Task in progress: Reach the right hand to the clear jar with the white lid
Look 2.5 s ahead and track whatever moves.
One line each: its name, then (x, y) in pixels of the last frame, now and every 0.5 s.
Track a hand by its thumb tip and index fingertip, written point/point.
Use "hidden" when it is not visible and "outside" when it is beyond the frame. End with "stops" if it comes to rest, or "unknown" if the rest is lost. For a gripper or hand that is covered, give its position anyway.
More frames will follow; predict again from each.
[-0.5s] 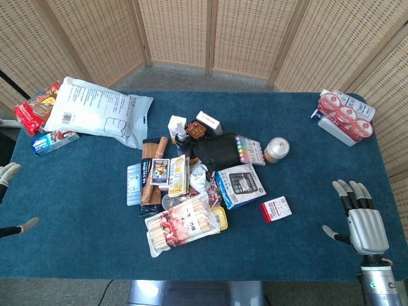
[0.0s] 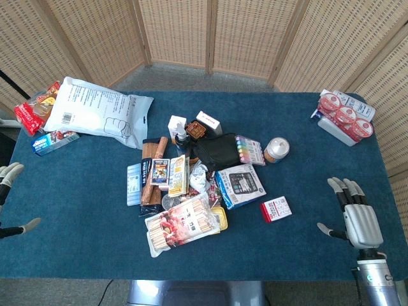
right robot hand: (318, 224)/(328, 180) (292, 198)/(300, 156) (276, 178)/(284, 138) (267, 169)/(275, 132) (267, 163)/(276, 133) (268, 164)/(275, 140)

